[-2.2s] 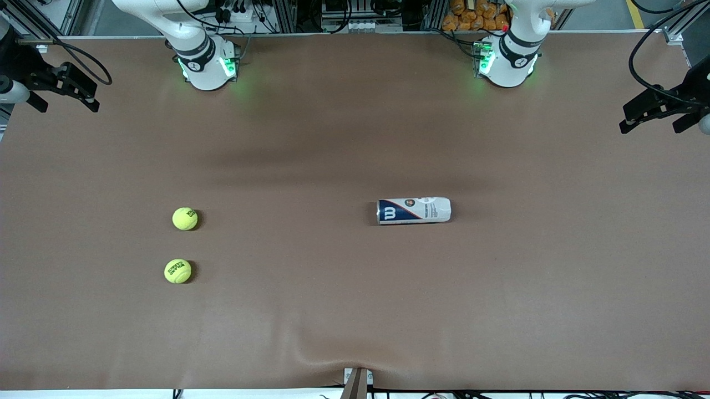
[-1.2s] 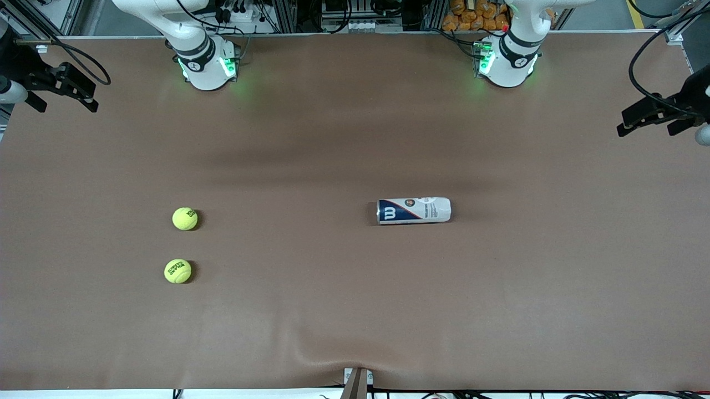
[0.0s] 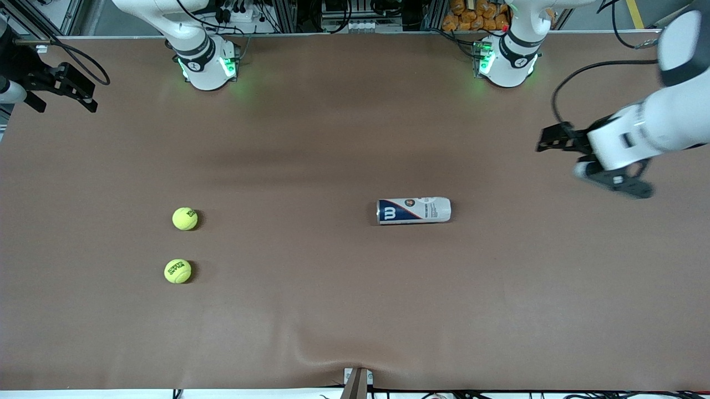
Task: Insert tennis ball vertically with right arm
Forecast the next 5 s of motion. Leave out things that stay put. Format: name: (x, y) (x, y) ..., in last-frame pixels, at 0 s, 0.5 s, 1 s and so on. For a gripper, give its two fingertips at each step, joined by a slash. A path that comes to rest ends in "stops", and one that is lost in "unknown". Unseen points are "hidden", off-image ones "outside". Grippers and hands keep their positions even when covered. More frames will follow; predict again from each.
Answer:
Wilson tennis ball can: (414, 211) (414, 211) (414, 211) (414, 211) (414, 211) (414, 211) (414, 211) (413, 211) (413, 211) (413, 212) (407, 225)
robot's left gripper: (537, 149)/(575, 163) (471, 148)/(501, 176) (452, 171)/(463, 205) (427, 184)/(428, 216) (423, 191)/(422, 221) (419, 192)/(418, 222) (419, 193)/(419, 222) (416, 194)/(416, 222) (416, 195)/(416, 223) (416, 203)/(416, 222) (410, 215)/(412, 236)

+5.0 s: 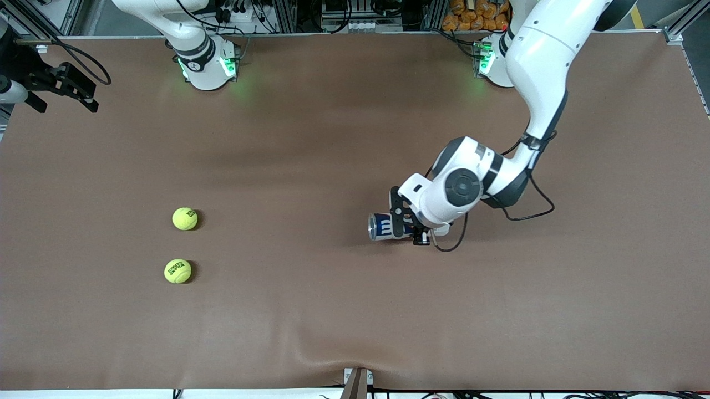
Wilson tennis ball can: (407, 225) (396, 230) (377, 229) (355, 225) (330, 213) (309, 198) (307, 192) (304, 186) stops
robot's left gripper: (410, 215)/(412, 236) (405, 222)/(405, 244) (379, 221)/(378, 242) (354, 222)/(355, 242) (316, 206)/(320, 227) (303, 193)/(309, 214) (300, 184)/(306, 205) stops

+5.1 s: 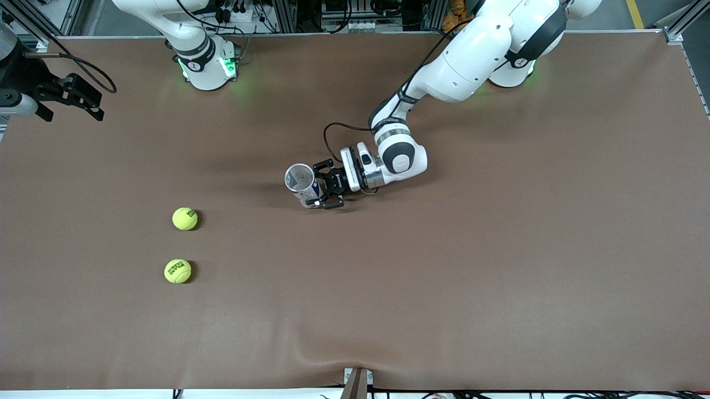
yellow tennis ball: (185, 218) (185, 218) (185, 218) (185, 218) (185, 218) (185, 218) (185, 218) (184, 217) (180, 215) (175, 212) (186, 198)
robot's right gripper: (53, 118)/(100, 117) (53, 118)/(100, 117) (56, 119)/(102, 118) (62, 126)/(107, 126) (84, 149)/(126, 148) (117, 177)/(154, 176) (153, 204)/(183, 204) (168, 216)/(197, 216) (179, 218)/(201, 218) (171, 215)/(192, 214) (176, 194)/(201, 197)

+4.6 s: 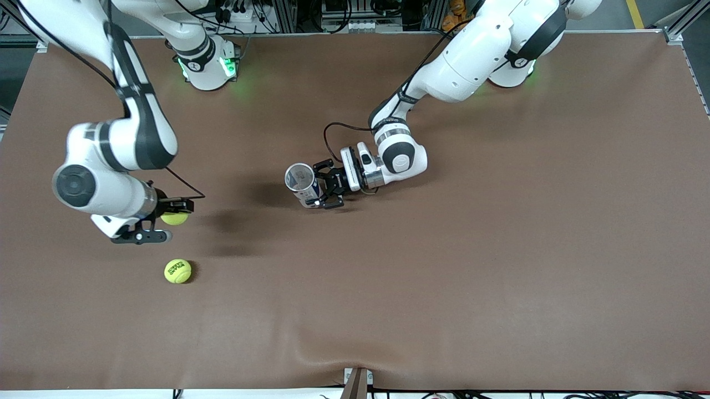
yellow tennis ball: (174, 212) (199, 192) (248, 170) (281, 164) (292, 171) (298, 176) (303, 181) (306, 187) stops
robot's right gripper: (165, 210)/(188, 209) (189, 187)/(214, 191) (243, 160)/(267, 170) (272, 152)/(294, 163) (280, 160)/(301, 172) (284, 156)/(309, 170) (276, 157)/(307, 175) (183, 194)/(215, 213) (152, 244)/(183, 255) (152, 265)/(183, 271) (152, 273)/(183, 278)

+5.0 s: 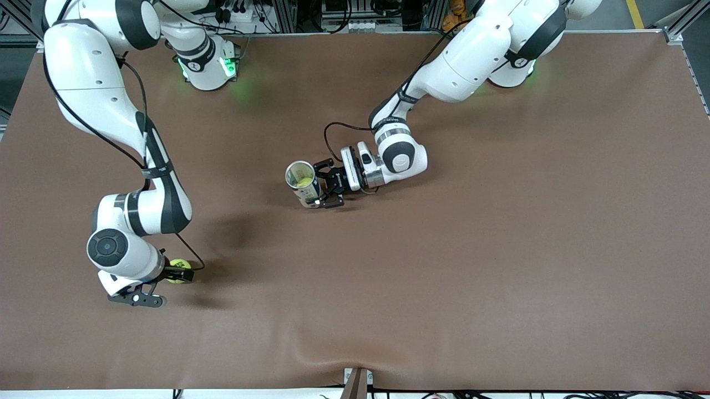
yellow tennis ball: (177, 270) (177, 269) (192, 253) (207, 237) (247, 208) (285, 183) (300, 171) (303, 173) (305, 180) stops
robot's right gripper: (152, 273)/(183, 278) (155, 273)/(185, 278) (164, 270)/(186, 273) (177, 257)/(197, 261) (238, 207)/(259, 216) (269, 174)/(289, 187) (279, 163)/(298, 177) (279, 157)/(307, 177) (263, 149)/(293, 171) (185, 139)/(224, 156) (118, 138)/(162, 146)

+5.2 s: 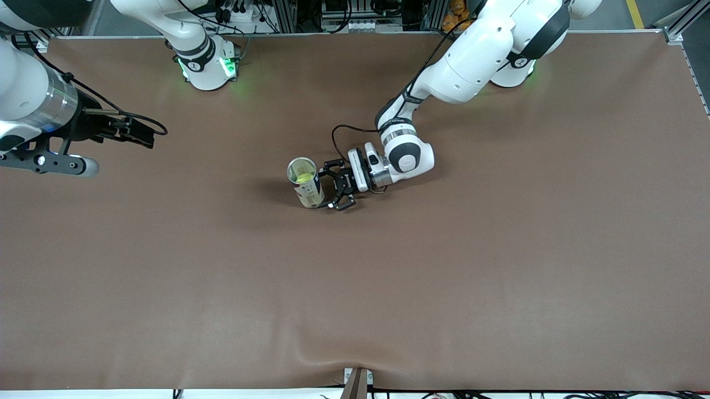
robot's left gripper: (313, 179)/(320, 206) (327, 175)/(334, 203) (357, 178)/(362, 206) (387, 179)/(388, 208) (430, 180)/(426, 210) (475, 164)/(467, 197) (504, 134)/(497, 172) (520, 116)/(522, 154) (519, 112)/(530, 148) (517, 111)/(538, 140) (516, 100)/(549, 121)
robot's right gripper: (105, 138)/(151, 143) (101, 142)/(147, 142) (45, 161)/(92, 157) (26, 130)/(72, 127) (24, 125)/(70, 122) (16, 121)/(64, 118) (7, 113)/(56, 110) (12, 109)/(61, 106) (17, 111)/(65, 107) stops

